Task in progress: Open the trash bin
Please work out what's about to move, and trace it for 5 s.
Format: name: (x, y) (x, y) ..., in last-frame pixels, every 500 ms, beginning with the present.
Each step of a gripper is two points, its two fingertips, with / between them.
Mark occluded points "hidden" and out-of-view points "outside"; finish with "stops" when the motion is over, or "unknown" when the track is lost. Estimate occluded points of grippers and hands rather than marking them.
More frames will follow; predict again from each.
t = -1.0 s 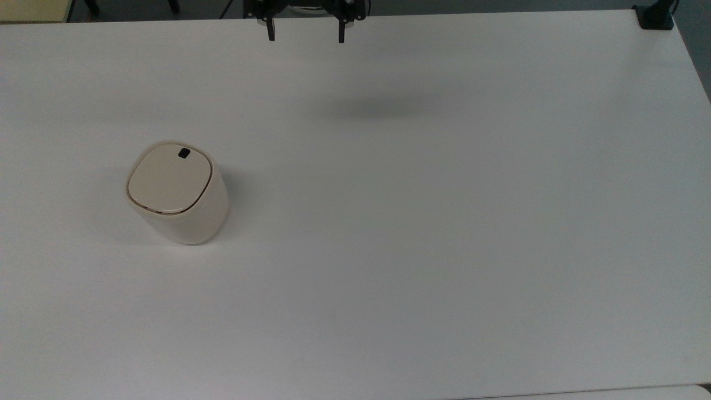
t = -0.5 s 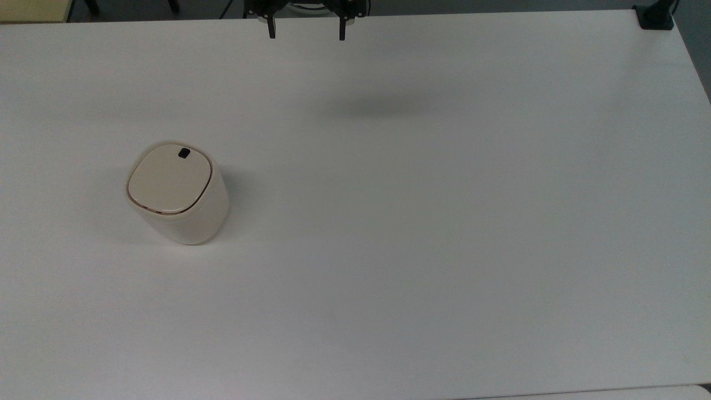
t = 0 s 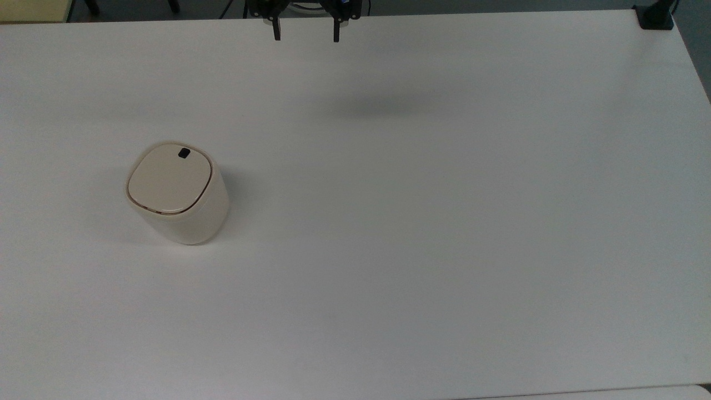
gripper: (280, 37)/(334, 38) (308, 43)/(309, 43) (260, 71)/(261, 71) (186, 119)/(186, 119) (182, 145)/(182, 145) (185, 158)/(186, 159) (184, 152)/(184, 153) (229, 110)/(231, 111) (292, 73)/(294, 73) (274, 39)/(313, 45) (271, 34)/(334, 41)

